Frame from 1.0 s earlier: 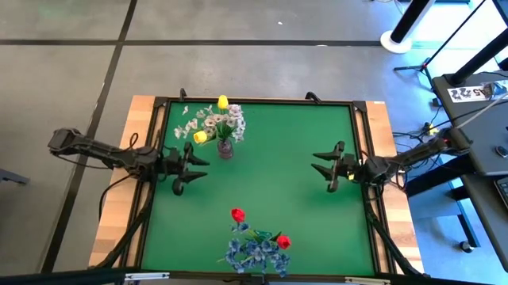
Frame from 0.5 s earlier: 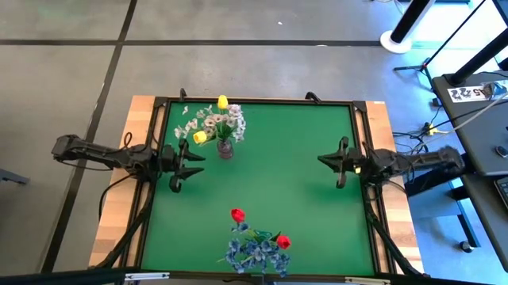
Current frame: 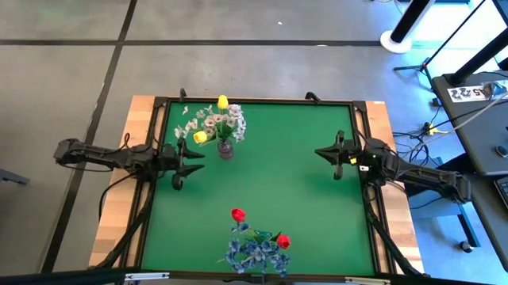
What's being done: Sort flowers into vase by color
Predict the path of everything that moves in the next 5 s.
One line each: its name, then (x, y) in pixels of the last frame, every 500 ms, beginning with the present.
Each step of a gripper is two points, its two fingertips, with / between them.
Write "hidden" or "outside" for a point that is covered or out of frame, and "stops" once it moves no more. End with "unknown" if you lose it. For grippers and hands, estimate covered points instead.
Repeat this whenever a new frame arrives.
robot's right gripper: (315, 152)/(315, 152) (317, 142)/(318, 141) (317, 142)/(318, 141) (317, 142)/(318, 141) (313, 148)/(313, 146) (313, 158)/(313, 157) (314, 155)/(314, 153) (314, 162)/(314, 161) (319, 158)/(319, 157) stops

